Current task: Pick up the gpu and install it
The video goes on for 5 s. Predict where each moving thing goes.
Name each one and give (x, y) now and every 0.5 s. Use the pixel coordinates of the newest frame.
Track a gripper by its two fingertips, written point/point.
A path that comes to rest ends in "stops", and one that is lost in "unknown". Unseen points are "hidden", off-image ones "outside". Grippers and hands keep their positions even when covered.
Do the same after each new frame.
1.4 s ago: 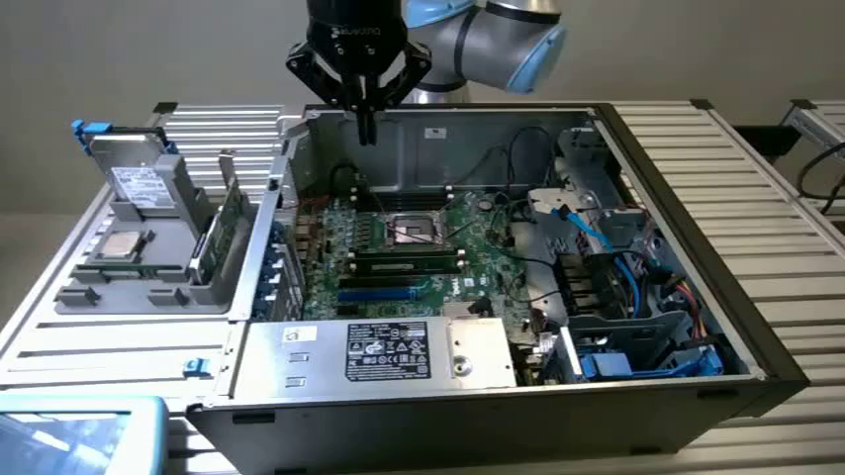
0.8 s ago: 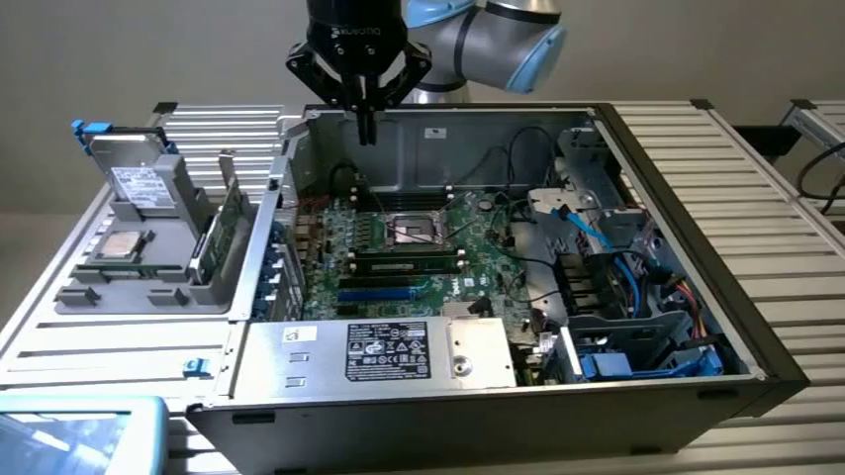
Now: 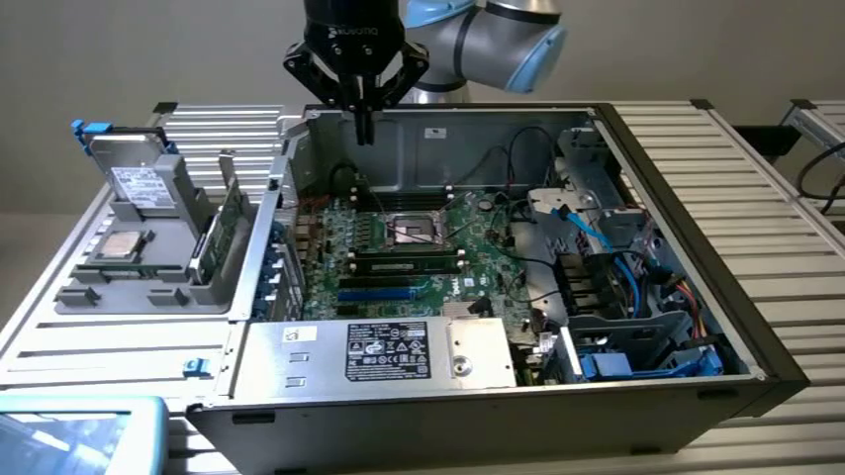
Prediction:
gripper: (366, 138)/(364, 138) (347, 139)/(345, 139) (324, 140)/(323, 140) (302, 140)/(300, 140) (280, 141)/(278, 141) (259, 141)/(257, 141) (240, 143)/(238, 143) (221, 144)/(219, 144) (210, 146)/(209, 146) (205, 149)/(203, 149) (197, 151)/(195, 151)

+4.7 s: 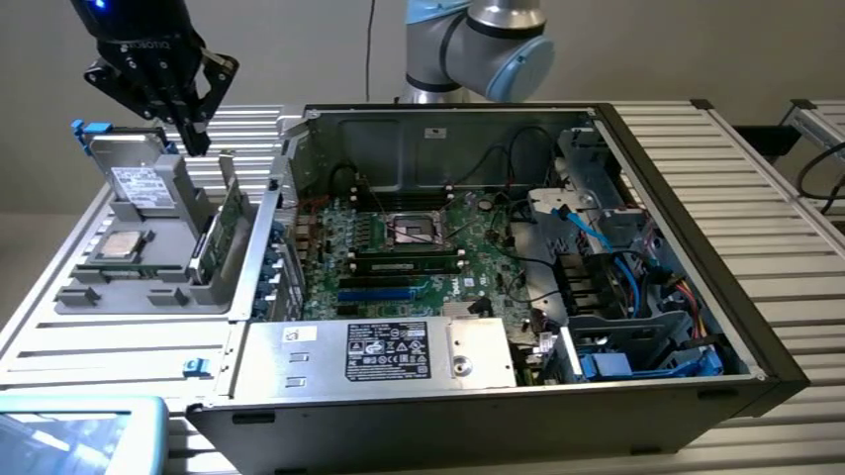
gripper: (202, 150)/(200, 150) (195, 150)/(193, 150) (196, 147)/(194, 147) (192, 148)/(191, 148) (188, 148)/(186, 148) (188, 148)/(186, 148) (188, 148)/(186, 148) (192, 149)/(183, 149) (201, 148)/(173, 148) (196, 153)/(169, 154) (191, 159)/(165, 159)

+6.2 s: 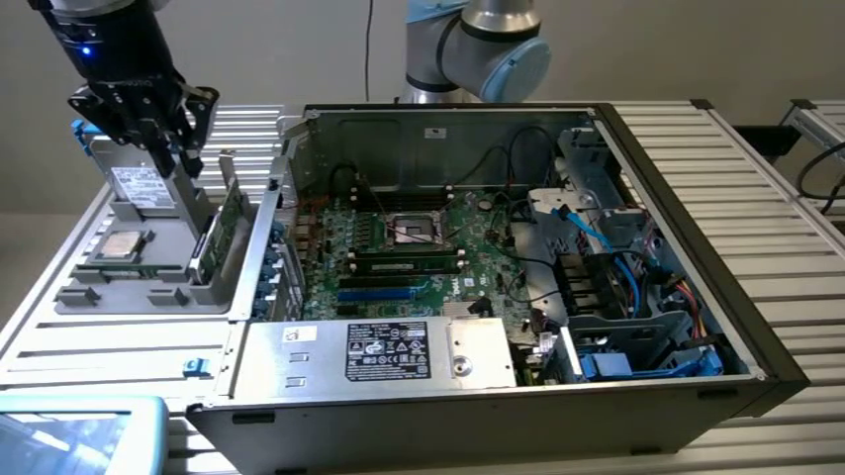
gripper: (196, 173)/(170, 172) (198, 178)/(173, 177) (200, 185)/(175, 183) (202, 191)/(178, 190) (205, 197)/(181, 196) (207, 202)/(183, 201) (211, 206)/(187, 204) (213, 210)/(190, 208) (216, 215)/(191, 213) (221, 220)/(191, 217) (223, 224)/(194, 222)

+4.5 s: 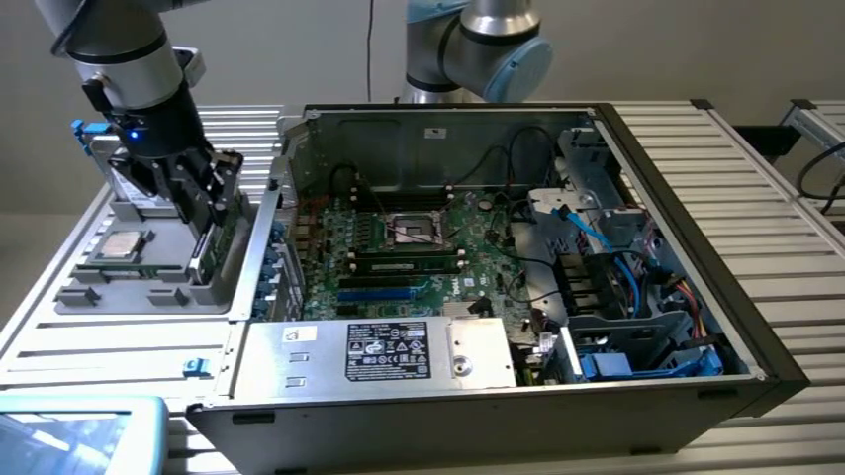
gripper: (221, 220)/(191, 217) (223, 224)/(194, 222) (226, 228)/(197, 226) (227, 232)/(199, 230) stops

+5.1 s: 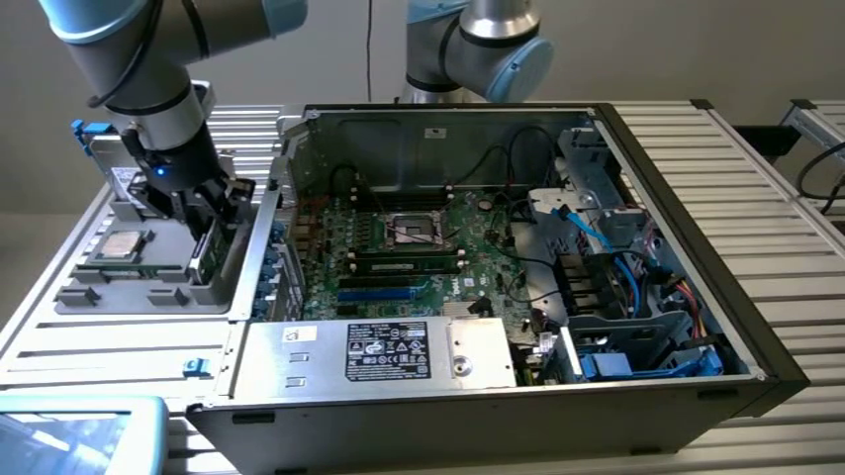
green graphics card: (218, 232) (218, 233) (218, 233) (218, 233) (218, 233) (214, 227) (207, 216) (200, 203) (192, 189) (185, 175) (177, 157)
gripper: (231, 237)/(202, 235) (230, 238)/(202, 236) (230, 238)/(202, 236) (224, 238)/(209, 237) (224, 238)/(210, 238) (221, 232)/(206, 231) (215, 219)/(200, 218) (209, 206)/(194, 205) (203, 192)/(187, 191) (196, 177)/(179, 176) (189, 160)/(172, 159)

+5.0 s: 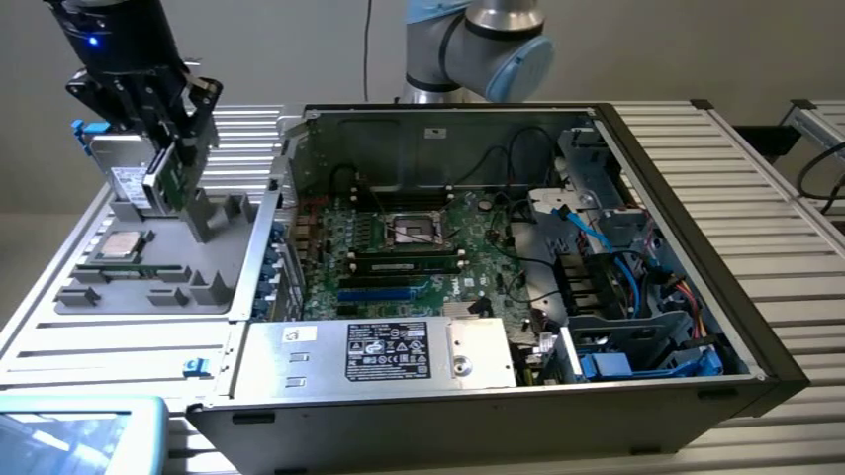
green graphics card: (177, 157) (175, 143) (180, 127) (189, 111) (209, 109) (230, 107) (251, 109) (272, 112) (293, 116) (315, 121) (339, 125)
gripper: (189, 160)/(172, 159) (184, 143)/(166, 142) (188, 125)/(170, 123) (198, 106)/(179, 104) (218, 99)/(199, 98) (239, 99)/(220, 97) (261, 99)/(242, 98) (285, 101)/(266, 100) (303, 103)/(285, 102) (325, 107)/(307, 106) (349, 112)/(331, 111)

